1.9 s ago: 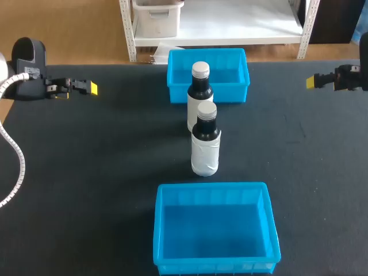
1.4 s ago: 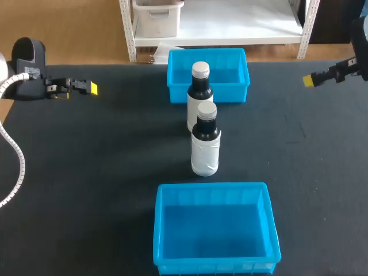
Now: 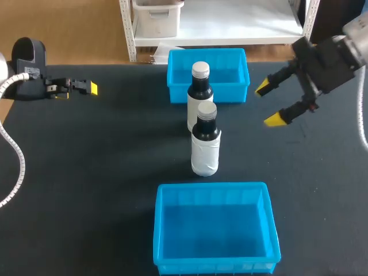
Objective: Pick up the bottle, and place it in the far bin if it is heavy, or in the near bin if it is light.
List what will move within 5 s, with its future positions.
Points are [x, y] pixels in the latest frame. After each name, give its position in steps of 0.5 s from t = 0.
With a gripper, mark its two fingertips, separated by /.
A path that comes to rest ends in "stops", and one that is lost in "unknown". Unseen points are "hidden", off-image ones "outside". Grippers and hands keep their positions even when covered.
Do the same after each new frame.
dark bottle with white label and cap: [206, 140] [206, 140] [206, 140] [206, 140] [206, 140] [206, 140] [206, 139] [213, 133] [241, 126] [277, 126] [295, 125]
robot's right gripper: [267, 121]/[259, 94] [238, 130]/[231, 103] [219, 135]/[212, 109] [207, 139]/[202, 113] [204, 138]/[200, 112] [201, 135]/[198, 114] [200, 130]/[199, 117] [208, 124]/[206, 111] [237, 115]/[233, 103] [273, 114]/[269, 101] [294, 116]/[289, 102]

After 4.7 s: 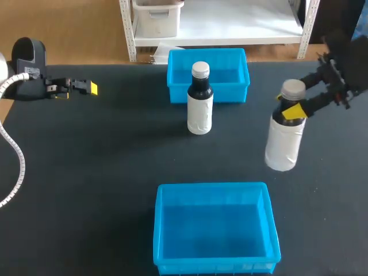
dark bottle with white label and cap: [286, 126] [300, 125] [314, 97] [301, 74] [271, 49] [239, 41] [210, 40] [192, 48] [188, 56] stops
robot's right gripper: [283, 114]/[279, 101] [298, 113]/[293, 100] [308, 86]/[309, 74] [296, 61]/[299, 50] [265, 35]/[269, 26] [230, 23]/[234, 14] [201, 28]/[205, 20] [184, 34]/[189, 26] [180, 44]/[185, 36] [178, 49]/[187, 37] [194, 49]/[205, 35]

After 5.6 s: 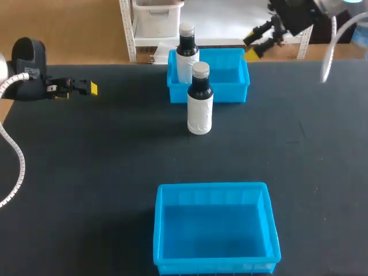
dark bottle with white label and cap: [200, 99] [200, 99] [200, 99] [200, 99] [200, 99] [200, 99] [201, 99] [204, 97] [225, 95] [257, 93] [286, 94]
robot's right gripper: [245, 59]/[245, 45] [246, 82]/[236, 65] [223, 90]/[219, 68] [205, 94]/[204, 71] [196, 92]/[195, 70] [195, 92]/[193, 71] [194, 90]/[193, 76] [197, 88]/[195, 78] [214, 77]/[213, 67] [250, 76]/[248, 66] [288, 78]/[285, 67]

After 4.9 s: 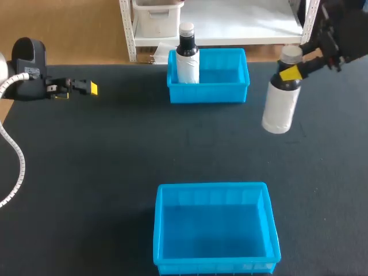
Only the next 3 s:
dark bottle with white label and cap: [283, 91] [294, 105] [268, 121] [230, 150] [201, 178] [187, 194] [187, 197]
robot's right gripper: [282, 76]/[279, 65] [297, 90]/[292, 77] [270, 109]/[260, 96] [233, 138]/[218, 125] [202, 170]/[185, 158] [188, 188]/[171, 176] [188, 192]/[171, 181]

